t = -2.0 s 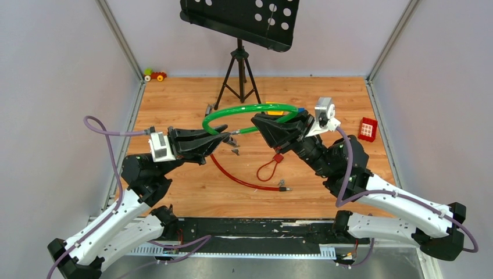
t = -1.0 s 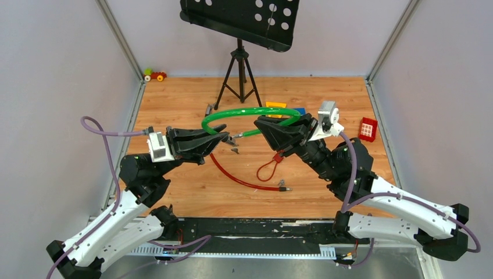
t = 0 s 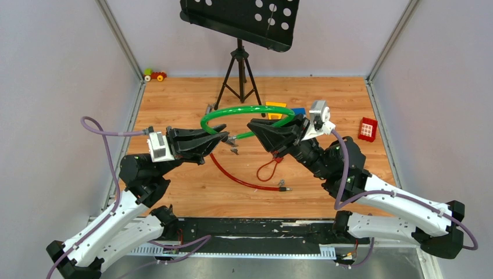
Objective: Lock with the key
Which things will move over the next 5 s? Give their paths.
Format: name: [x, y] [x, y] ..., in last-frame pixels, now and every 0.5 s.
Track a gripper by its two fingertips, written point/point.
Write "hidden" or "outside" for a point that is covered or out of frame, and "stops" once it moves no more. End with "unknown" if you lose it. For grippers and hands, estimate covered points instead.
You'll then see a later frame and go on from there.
green cable lock: [246, 121] [244, 118] [242, 113] [240, 110] [239, 109] [243, 112] [244, 111] [246, 111] [241, 110] [242, 118] [250, 125]
small silver keys: [233, 147] [228, 146] [221, 145] [213, 145] [205, 148] [207, 151] [210, 152] [226, 151] [237, 147] [235, 150] [234, 152]
robot's left gripper: [228, 129]/[228, 129] [226, 127]/[226, 127] [224, 123]/[224, 123] [220, 122]/[220, 122] [216, 123]/[216, 123] [218, 126]/[218, 126] [221, 126]/[221, 126] [230, 129]/[230, 129] [234, 128]/[234, 128] [229, 131]/[229, 131] [230, 131]/[230, 131]
robot's right gripper: [248, 124]/[250, 121] [242, 120]/[244, 118] [238, 115]/[240, 113] [233, 114]/[234, 113] [226, 117]/[227, 115] [226, 121]/[227, 120] [229, 122]/[231, 121] [238, 121]/[241, 120] [242, 117]/[245, 115] [242, 126]/[249, 120] [250, 125]/[267, 111]

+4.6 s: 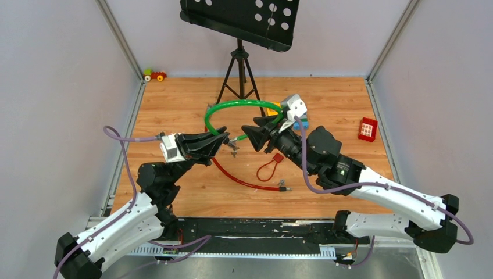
green cable lock: [242, 119] [251, 126] [246, 120] [227, 111] [215, 105] [209, 101] [203, 102] [198, 104] [198, 106] [196, 107] [196, 113]
small silver keys: [234, 150] [234, 153] [232, 150] [226, 143] [224, 140] [224, 139] [222, 138] [220, 137] [220, 137] [220, 138] [223, 141]
robot's left gripper: [228, 130]/[228, 130] [230, 131]/[230, 131] [225, 126]/[225, 126] [212, 117]/[213, 117] [204, 114]/[204, 114] [201, 110]/[201, 110] [199, 110]/[199, 110] [195, 111]/[195, 111] [194, 111]/[194, 111] [194, 112]/[194, 112] [197, 116]/[197, 116]
robot's right gripper: [242, 127]/[252, 120] [250, 126]/[267, 111] [265, 139]/[282, 118] [261, 165]/[271, 141] [240, 159]/[249, 137] [226, 152]/[235, 137] [210, 149]/[224, 134] [213, 139]/[223, 131] [215, 136]/[219, 132] [215, 137]/[219, 133] [219, 145]/[222, 139]

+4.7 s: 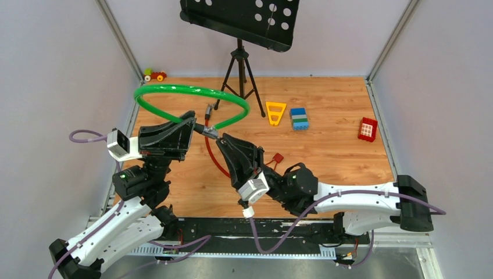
green cable lock: [193, 108] [197, 115] [202, 122] [197, 120] [188, 117] [171, 126] [165, 131] [172, 154] [182, 174] [193, 180] [202, 181]
small silver keys: [221, 140] [224, 141] [228, 142] [225, 139] [220, 136] [216, 129] [217, 127] [223, 139] [227, 148] [230, 153] [230, 156]
robot's left gripper: [194, 113]/[194, 114] [198, 116]/[198, 116] [203, 119]/[203, 119] [203, 119]/[203, 119] [194, 114]/[194, 114] [186, 106]/[186, 106] [187, 104]/[187, 104] [195, 118]/[195, 118] [206, 132]/[206, 132] [208, 135]/[208, 135] [212, 139]/[212, 139]
robot's right gripper: [217, 141]/[221, 136] [220, 144]/[223, 139] [225, 140]/[226, 138] [227, 139]/[227, 137] [218, 134]/[220, 132] [214, 124]/[215, 122] [215, 120]/[217, 119] [219, 141]/[220, 138] [224, 152]/[225, 150] [226, 155]/[225, 153] [225, 158]/[224, 156]

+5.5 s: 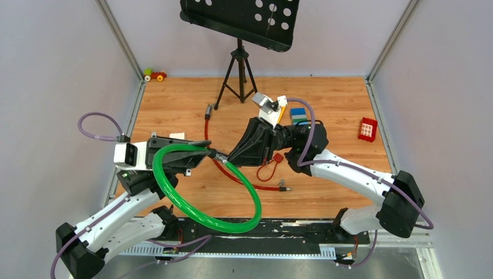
green cable lock: [206, 186] [217, 178] [226, 163] [233, 144] [236, 137] [236, 126] [227, 117] [236, 127] [233, 133] [228, 138] [225, 142]
small silver keys: [230, 160] [239, 157] [240, 154] [237, 152] [234, 150] [235, 149] stops
robot's left gripper: [212, 145]/[212, 145] [219, 141]/[219, 141] [223, 129]/[223, 129] [223, 123]/[223, 124] [223, 122]/[223, 122] [223, 119]/[223, 120] [223, 115]/[223, 115] [225, 118]/[225, 118] [222, 118]/[222, 118] [221, 122]/[221, 122] [221, 124]/[221, 124]
robot's right gripper: [226, 162]/[224, 161] [242, 172]/[234, 154] [247, 169]/[247, 139] [250, 163]/[255, 131] [247, 168]/[249, 151] [245, 152]/[247, 147] [236, 139]/[237, 134] [229, 153]/[237, 128] [241, 163]/[248, 141] [239, 154]/[243, 140] [239, 151]/[241, 142]

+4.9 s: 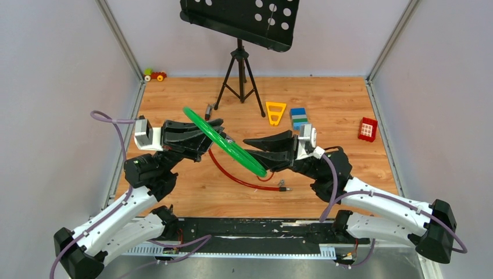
green cable lock: [225, 142] [225, 143] [226, 144] [225, 145] [225, 146] [225, 138] [214, 122] [214, 124] [220, 118] [232, 107] [251, 133]
small silver keys: [235, 146] [236, 146] [236, 146] [236, 147] [236, 147] [236, 143] [225, 137] [231, 136] [240, 153] [267, 145] [290, 166]
robot's left gripper: [221, 124]/[221, 124] [221, 125]/[221, 125] [222, 125]/[222, 125] [222, 125]/[222, 125] [222, 125]/[222, 125] [221, 121]/[221, 121] [210, 110]/[210, 110] [213, 109]/[213, 109] [211, 110]/[211, 110] [216, 110]/[216, 110] [232, 140]/[232, 140]
robot's right gripper: [241, 149]/[243, 141] [235, 152]/[237, 142] [233, 147]/[234, 142] [233, 148]/[234, 141] [232, 149]/[233, 145] [233, 144]/[234, 143] [223, 136]/[224, 134] [227, 134]/[228, 133] [240, 157]/[241, 156] [266, 146]/[267, 146] [295, 159]/[296, 159]

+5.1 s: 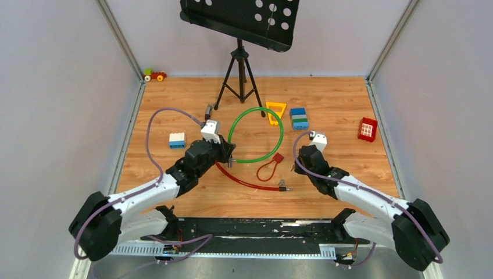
red cable lock: [234, 162] [234, 162] [234, 162] [234, 162] [233, 162] [232, 168] [235, 176] [238, 180] [239, 183] [237, 184] [235, 185]
robot's left gripper: [233, 144]/[233, 144] [238, 146]/[238, 146] [227, 135]/[237, 134] [199, 128]/[212, 125] [202, 132]/[209, 131] [202, 140]/[202, 140] [204, 152]/[204, 152] [205, 153]/[205, 153] [202, 149]/[205, 148] [181, 149]/[196, 144] [184, 148]/[202, 146]
robot's right gripper: [296, 162]/[297, 162] [289, 162]/[301, 164] [296, 159]/[307, 160] [297, 162]/[309, 164] [299, 161]/[311, 163] [290, 161]/[302, 159] [238, 182]/[246, 170] [211, 188]/[220, 179] [215, 188]/[221, 182] [218, 191]/[220, 188] [235, 193]/[236, 191]

